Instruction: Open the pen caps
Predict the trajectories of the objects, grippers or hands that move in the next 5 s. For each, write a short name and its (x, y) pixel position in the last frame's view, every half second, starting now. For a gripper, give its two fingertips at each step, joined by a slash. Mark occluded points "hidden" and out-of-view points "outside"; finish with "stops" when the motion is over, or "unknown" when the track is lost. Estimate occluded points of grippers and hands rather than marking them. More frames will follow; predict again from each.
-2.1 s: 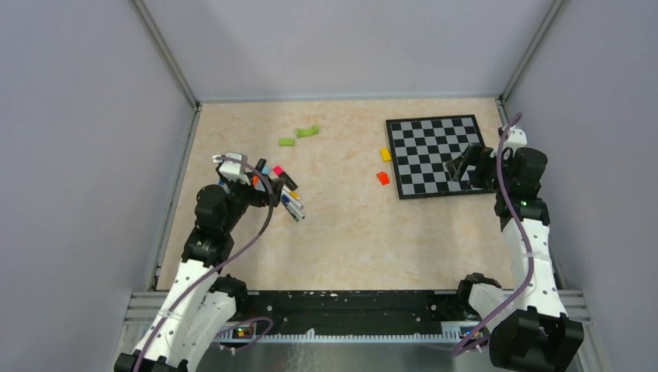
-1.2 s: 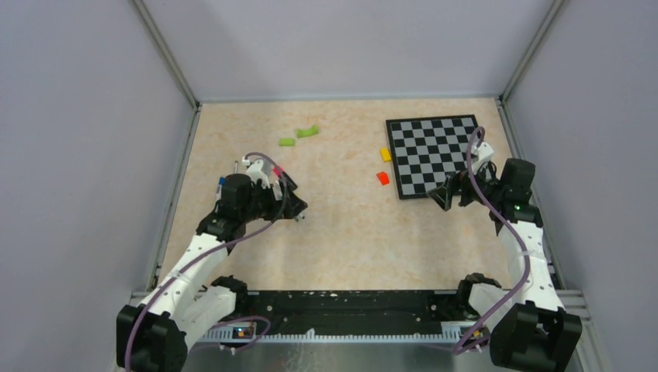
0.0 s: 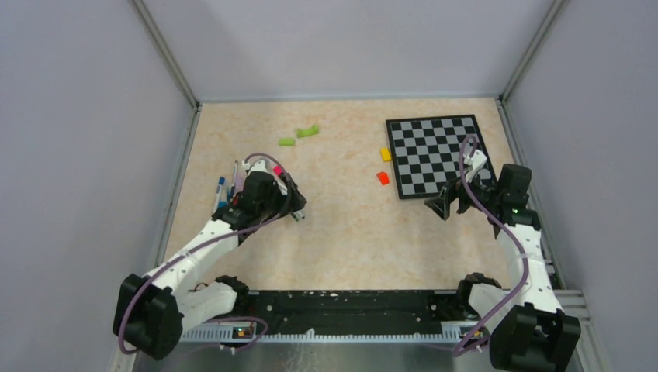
thin green pen: (286, 206) (286, 206) (285, 205) (284, 205) (283, 204) (295, 196) (328, 190) (359, 188) (380, 187) (387, 187) (389, 190)
clear pen cap: hidden hidden hidden hidden hidden hidden (337, 168) (358, 167) (379, 166) (386, 167) (386, 171)
robot's left gripper: (280, 210)/(304, 200) (279, 209)/(289, 205) (284, 210)/(290, 208) (287, 208)/(288, 208) (287, 209)/(287, 209) (292, 202)/(292, 202) (326, 197)/(326, 197) (362, 191)/(362, 191) (382, 189)/(382, 189) (392, 190)/(392, 190) (376, 178)/(393, 186)
robot's right gripper: (425, 201)/(445, 184) (425, 201)/(445, 184) (425, 201)/(445, 184) (425, 201)/(445, 184) (425, 201)/(446, 184) (423, 202)/(443, 185) (406, 208)/(417, 191) (388, 216)/(390, 199) (379, 211)/(381, 200) (379, 203)/(379, 202) (382, 209)/(382, 208)

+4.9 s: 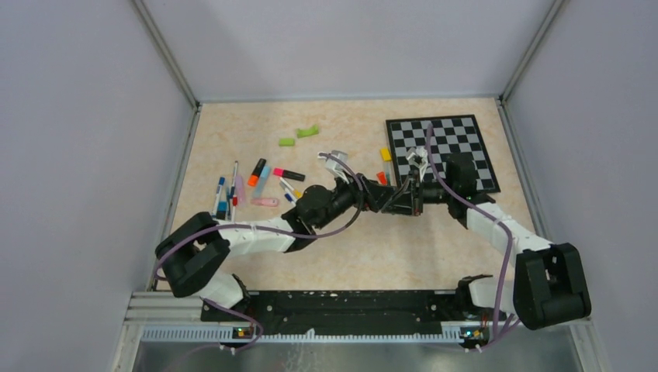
thin green pen: (389, 188) (389, 198) (390, 206) (392, 209) (392, 209) (391, 210) (391, 211) (391, 211) (394, 215) stops
clear pen cap: (387, 169) (384, 181) (384, 192) (383, 194) (383, 195) (383, 196) (383, 197) (384, 197) (386, 200) (378, 188) (352, 151)
robot's left gripper: (379, 182)/(397, 188) (357, 169)/(369, 180) (353, 188)/(363, 201) (356, 192)/(366, 201) (365, 196)/(377, 203) (377, 188)/(386, 193) (386, 191)/(388, 193) (388, 192)/(389, 193) (389, 195)/(390, 195) (389, 193)/(390, 193) (363, 157)/(365, 157)
robot's right gripper: (381, 208)/(381, 207) (386, 218)/(386, 217) (392, 228)/(392, 227) (393, 229)/(393, 228) (393, 230)/(393, 229) (392, 232)/(392, 231) (391, 231)/(391, 231) (391, 234)/(391, 228) (388, 230)/(388, 218) (386, 217)/(386, 216) (385, 216)/(385, 215)

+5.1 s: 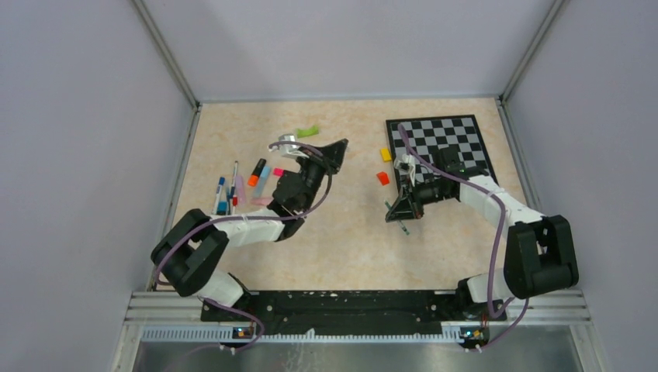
thin green pen: (397, 218) (399, 216) (408, 204) (395, 179) (355, 156) (354, 159) stops
clear pen cap: (347, 144) hidden hidden hidden (311, 164) stops
robot's left gripper: (345, 141)/(347, 141) (324, 148)/(325, 148) (321, 150)/(323, 150) (332, 160)/(334, 160) (312, 161)/(314, 161) (304, 163)/(306, 162) (302, 163)/(310, 161) (295, 152)/(309, 151) (282, 182)/(304, 183) (276, 206)/(292, 196) (259, 198)/(273, 186)
robot's right gripper: (385, 218)/(385, 218) (388, 216)/(388, 215) (397, 196)/(397, 195) (386, 173)/(386, 172) (347, 150)/(348, 150) (349, 155)/(351, 155) (350, 154)/(355, 154) (353, 148)/(367, 141) (393, 187)/(402, 175) (400, 186)/(408, 174) (400, 186)/(409, 175)

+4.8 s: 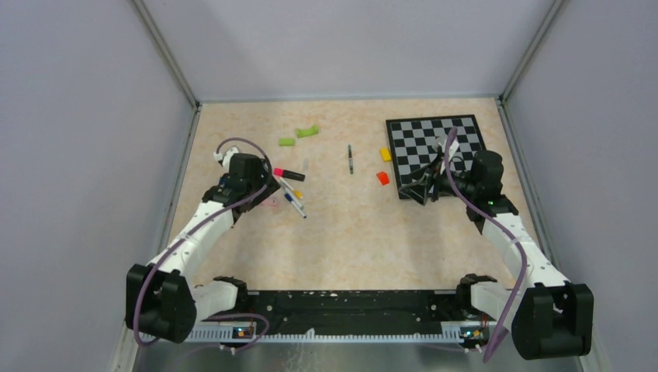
pale pink highlighter: (265, 201) (265, 201) (265, 201) (265, 201) (263, 202) (262, 202) (268, 204) (289, 202) (333, 200) (362, 202) (370, 202)
robot's left gripper: (260, 197)/(277, 184) (262, 204)/(273, 194) (267, 207)/(276, 200) (265, 208)/(276, 199) (263, 208)/(271, 200) (264, 207)/(268, 203) (263, 212)/(267, 207) (289, 200)/(293, 198) (341, 213)/(342, 215) (362, 209)/(365, 212) (371, 206)/(375, 209)
robot's right gripper: (400, 187)/(408, 175) (400, 186)/(409, 174) (400, 186)/(409, 175) (400, 187)/(409, 175) (400, 187)/(409, 175) (400, 187)/(409, 176) (400, 188)/(409, 177) (399, 192)/(407, 180) (394, 201)/(398, 187) (385, 208)/(387, 194) (380, 196)/(384, 189)

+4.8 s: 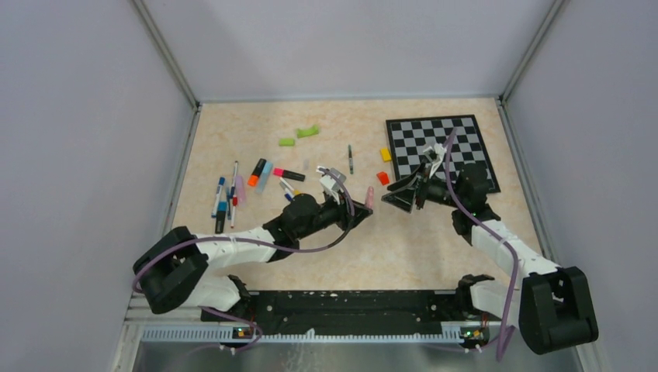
pale pink highlighter: (369, 200) (372, 206) (375, 212) (378, 218) (379, 224) (379, 226) stops
robot's left gripper: (368, 207)/(372, 210) (376, 206)/(381, 209) (379, 207)/(384, 209) (356, 199)/(376, 215) (352, 208)/(367, 232) (370, 213)/(381, 235) (377, 215)/(381, 228) (382, 223)/(382, 235) (383, 223)/(384, 231) stops
robot's right gripper: (382, 196)/(387, 187) (377, 194)/(382, 188) (375, 198)/(375, 197) (374, 210)/(374, 208) (374, 225)/(374, 224) (375, 229)/(374, 228) stops

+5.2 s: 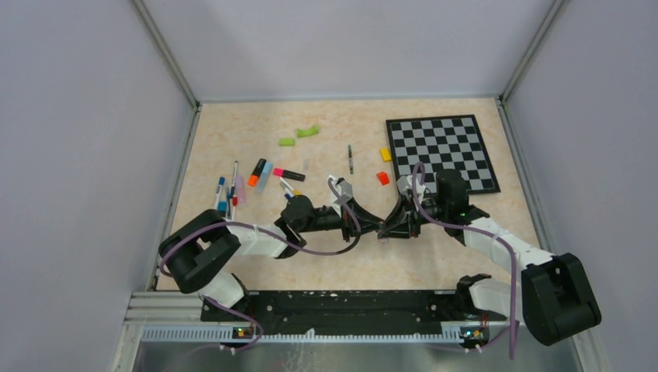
pale pink highlighter: (382, 229) (382, 225) (378, 223) (376, 223) (374, 222) (372, 221) (367, 218) (364, 217) (365, 224) stops
robot's left gripper: (386, 225)/(386, 225) (382, 213)/(382, 213) (377, 213)/(377, 213) (374, 213)/(374, 213) (374, 213)/(374, 213) (371, 213)/(371, 213) (361, 207)/(361, 207) (357, 206)/(357, 206) (351, 197)/(354, 202) (344, 187)/(353, 212) (361, 210)/(365, 230)
robot's right gripper: (376, 234)/(375, 231) (375, 238)/(372, 228) (375, 234)/(373, 226) (376, 231)/(374, 223) (375, 227)/(374, 222) (374, 224)/(374, 223) (370, 218)/(369, 217) (368, 216)/(367, 216) (369, 221)/(369, 220) (371, 230)/(371, 229) (371, 230)/(371, 230)

